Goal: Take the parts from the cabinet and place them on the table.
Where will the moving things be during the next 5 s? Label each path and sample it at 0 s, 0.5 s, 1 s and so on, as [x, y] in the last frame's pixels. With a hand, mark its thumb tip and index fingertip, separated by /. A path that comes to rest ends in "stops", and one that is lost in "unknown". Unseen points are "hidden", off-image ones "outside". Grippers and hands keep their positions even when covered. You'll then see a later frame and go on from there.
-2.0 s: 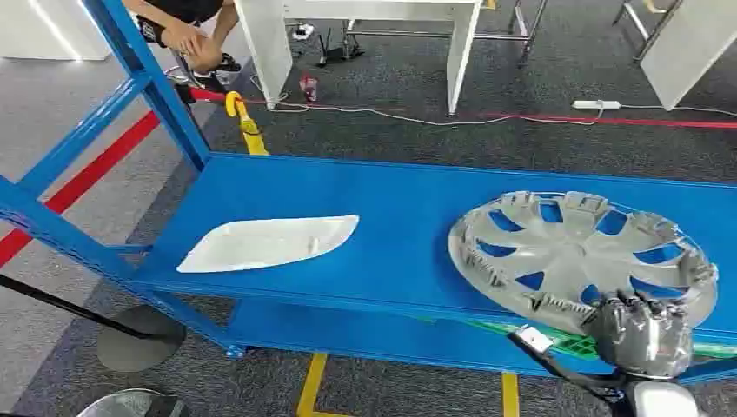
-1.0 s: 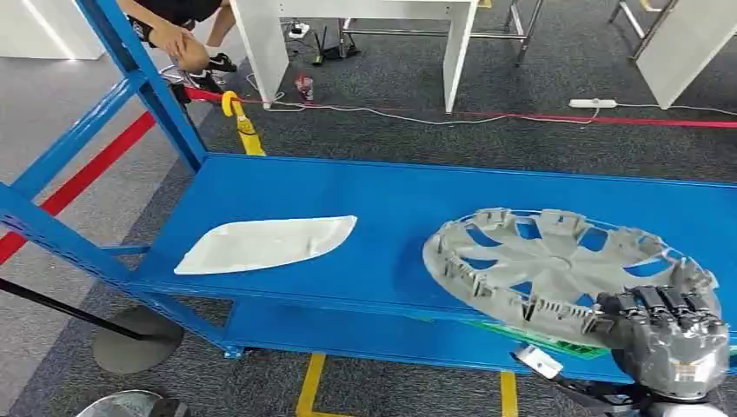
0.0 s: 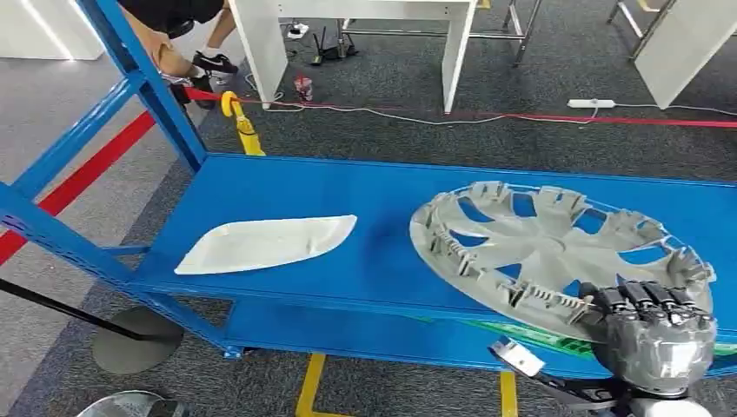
gray plastic hubcap: [563, 264] [558, 249] [552, 235] [554, 229] [564, 238] [575, 246] [586, 251] [599, 249] [611, 248] [624, 248] [637, 249]
right robot hand: [588, 293]/[592, 295] [596, 288]/[608, 297] [604, 284]/[624, 298] [616, 285]/[639, 304] [632, 293]/[653, 316] [648, 302]/[667, 327] [664, 308]/[681, 336] [680, 309]/[696, 339] [696, 311]/[710, 343] [711, 315]/[722, 348] [724, 322]/[731, 353]

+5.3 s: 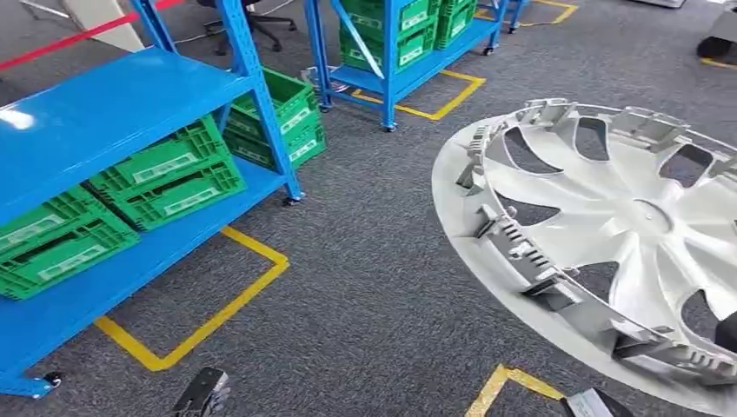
gray plastic hubcap: [645, 249] [651, 252] [657, 254] [663, 255] [668, 254] [667, 253] [665, 252] [663, 257] [650, 258] [623, 263] [597, 274]
right robot hand: [732, 326]/[735, 356] [735, 331]/[735, 360] [735, 334]/[735, 362] [735, 335]/[735, 363] [735, 335]/[735, 363] [735, 334]/[735, 363] [735, 334]/[735, 363] [735, 338]/[735, 366] [731, 334]/[735, 364] [714, 331]/[723, 360] [686, 330]/[698, 355]

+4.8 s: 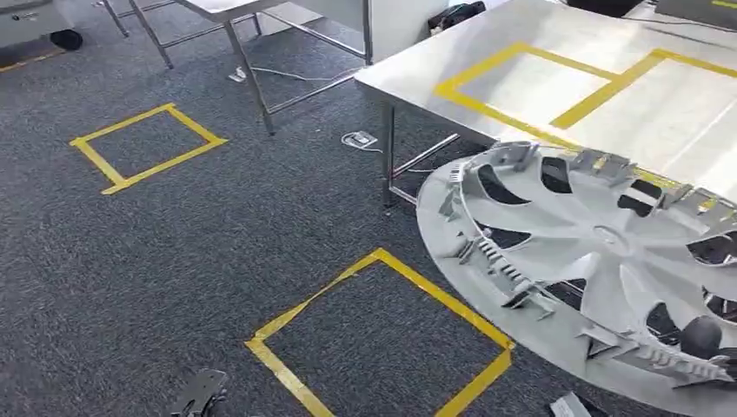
gray plastic hubcap: [606, 267] [585, 283] [577, 288] [576, 290] [572, 290] [572, 288] [572, 287] [579, 288] [548, 285] [542, 291] [563, 290]
right robot hand: [701, 329]/[713, 358] [663, 332]/[675, 350] [650, 332]/[662, 349] [646, 329]/[658, 347] [641, 329]/[653, 346] [639, 328]/[652, 345] [638, 327]/[651, 344] [644, 332]/[655, 350] [605, 319]/[616, 332] [610, 329]/[625, 329] [610, 331]/[621, 326]

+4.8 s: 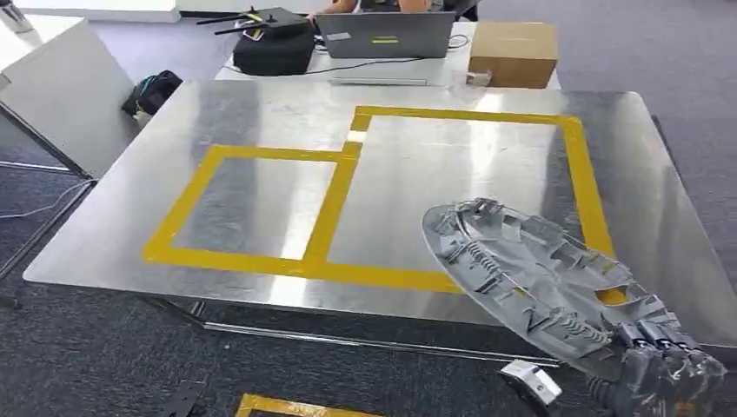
gray plastic hubcap: [549, 289] [583, 291] [637, 278] [727, 259] [725, 241] [663, 229] [560, 231] [478, 237] [511, 229] [544, 226] [547, 226]
right robot hand: [608, 332]/[618, 328] [614, 331]/[624, 323] [652, 320]/[668, 312] [735, 294]/[735, 285] [730, 273]/[732, 261] [681, 255]/[688, 246] [572, 259]/[575, 260] [488, 265]/[488, 274] [519, 258]/[524, 265] [549, 255]/[548, 262] [550, 255]/[548, 260]

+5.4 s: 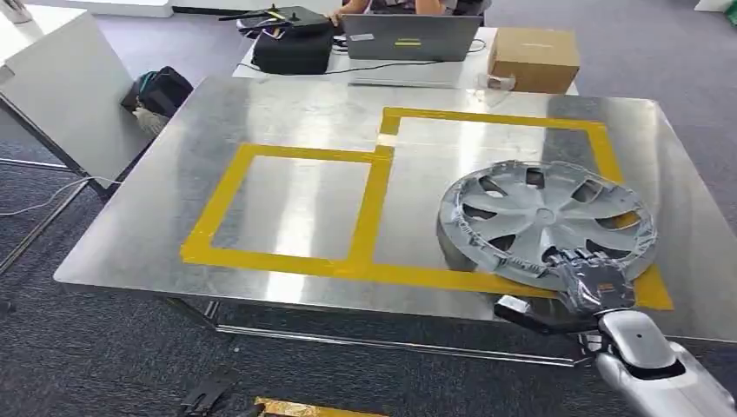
gray plastic hubcap: [549, 226] [545, 221] [543, 216] [545, 210] [554, 218] [562, 213] [564, 219] [565, 226] stops
right robot hand: [550, 255]/[547, 258] [545, 249]/[553, 239] [542, 243]/[558, 224] [547, 240]/[561, 226] [556, 248]/[565, 237] [568, 238]/[573, 222] [574, 249]/[579, 236] [586, 265]/[592, 247] [613, 256]/[621, 230] [577, 256]/[598, 211] [508, 319]/[565, 262]

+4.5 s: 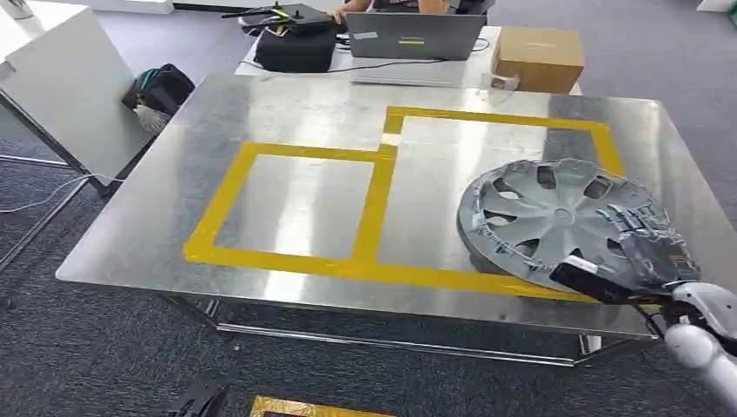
gray plastic hubcap: [567, 226] [561, 226] [545, 202] [572, 182] [634, 177] [707, 193] hidden hidden hidden hidden hidden
right robot hand: [577, 256]/[598, 211] [508, 319]/[565, 262] [516, 348]/[561, 302] [532, 357]/[555, 315] [555, 359]/[574, 327] [576, 369]/[600, 348] [581, 376]/[605, 363] outside outside outside outside

